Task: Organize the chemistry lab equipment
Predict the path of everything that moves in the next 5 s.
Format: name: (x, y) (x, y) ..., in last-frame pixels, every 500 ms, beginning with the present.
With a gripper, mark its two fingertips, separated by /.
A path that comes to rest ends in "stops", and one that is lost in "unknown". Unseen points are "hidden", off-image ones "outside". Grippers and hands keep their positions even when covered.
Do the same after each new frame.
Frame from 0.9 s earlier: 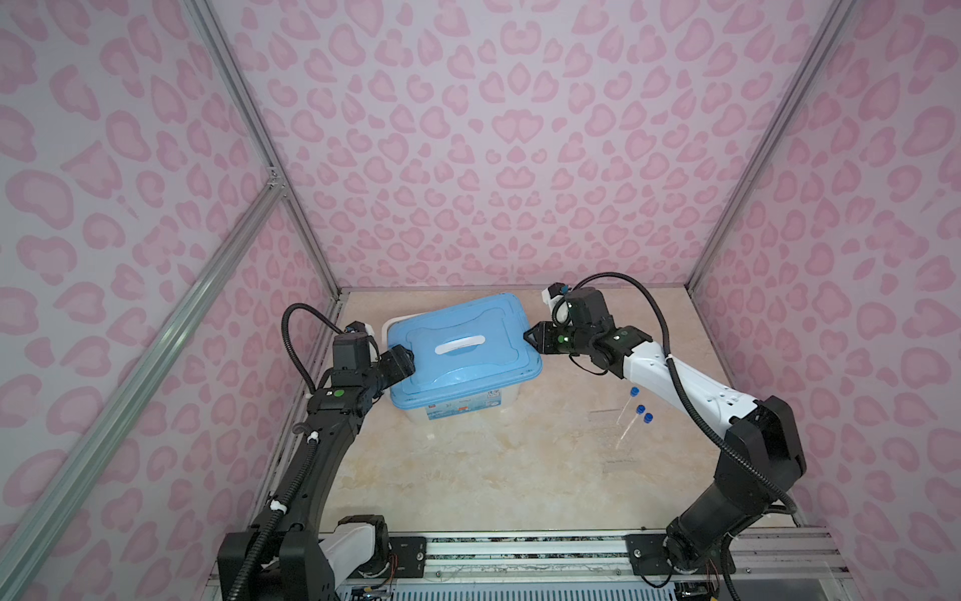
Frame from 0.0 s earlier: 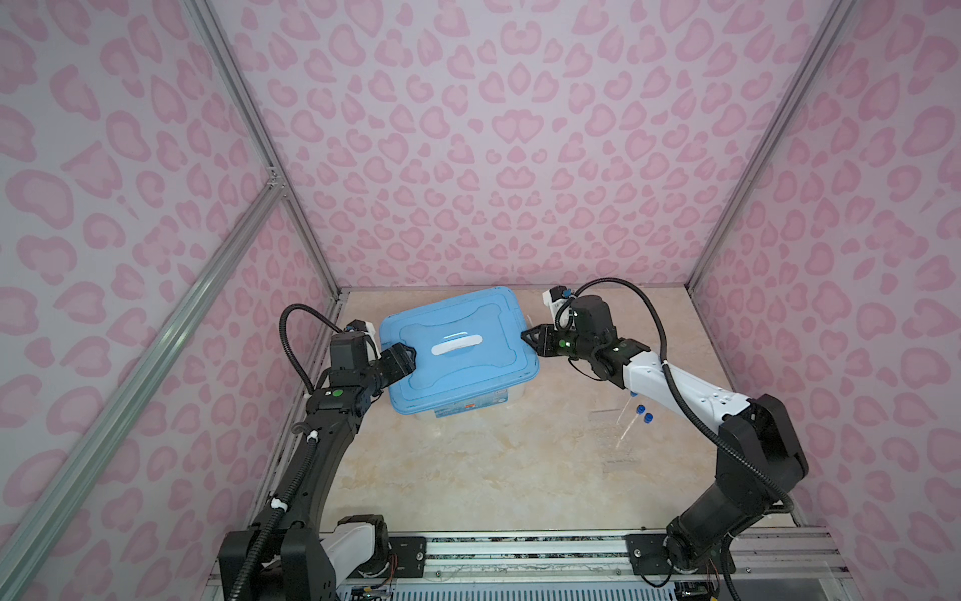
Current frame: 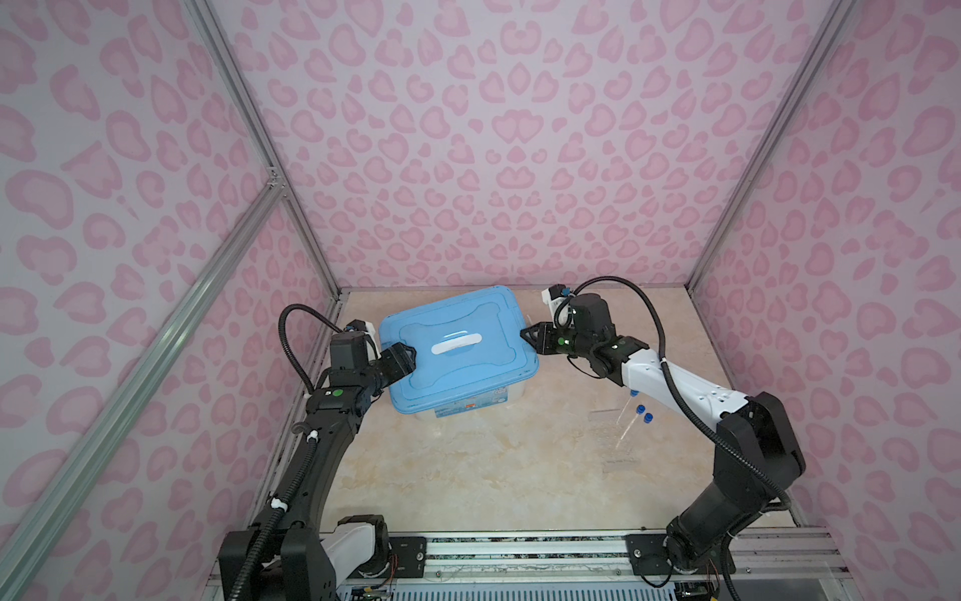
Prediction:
robot's left gripper: (393, 364)/(416, 351) (393, 362)/(415, 349) (392, 358)/(411, 347) (391, 358)/(410, 348) (393, 359)/(409, 349) (367, 361)/(396, 343) (388, 364)/(408, 346) (390, 359)/(409, 348) (395, 355)/(412, 348) stops
robot's right gripper: (520, 333)/(525, 333) (521, 333)/(528, 333) (518, 328)/(526, 328) (523, 337)/(532, 337) (520, 336)/(531, 335) (520, 336)/(531, 335) (519, 336)/(531, 336) (522, 337)/(533, 337) (524, 337)/(537, 337) (533, 334)/(565, 335) (523, 337)/(542, 338)

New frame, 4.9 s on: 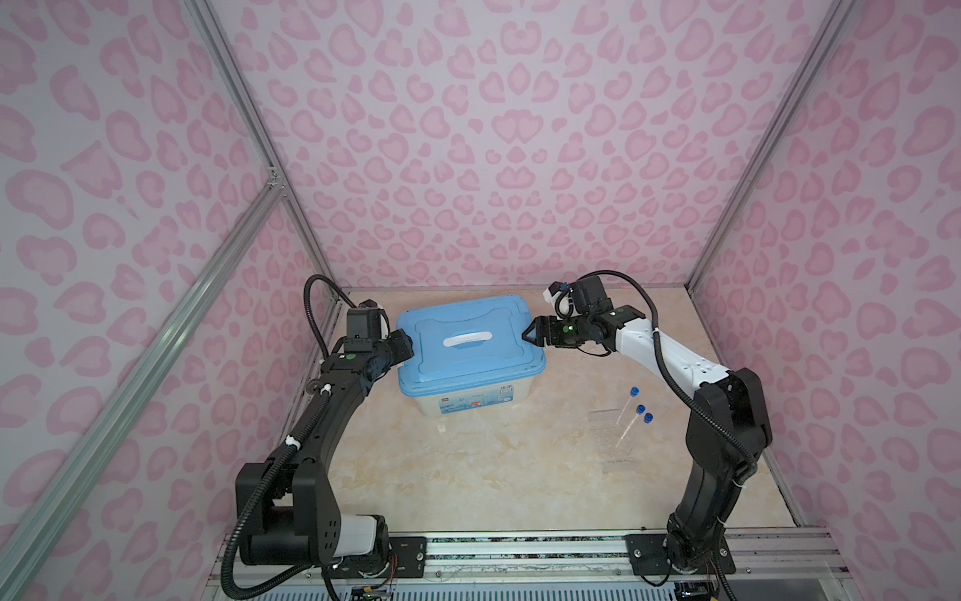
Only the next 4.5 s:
robot's left gripper: (398, 350)/(413, 344) (400, 348)/(415, 342) (406, 345)/(421, 338) (413, 348)/(434, 339) (375, 341)/(408, 324) (338, 380)/(373, 360) (337, 383)/(375, 368) (360, 374)/(397, 366) (374, 371)/(409, 368) (374, 369)/(410, 367)
robot's right gripper: (523, 336)/(545, 338) (525, 338)/(539, 338) (529, 346)/(543, 344) (536, 344)/(553, 344) (574, 323)/(609, 323) (668, 346)/(706, 362) (656, 371)/(692, 384) (640, 362)/(676, 369) (633, 369)/(670, 374) (633, 364)/(671, 368)

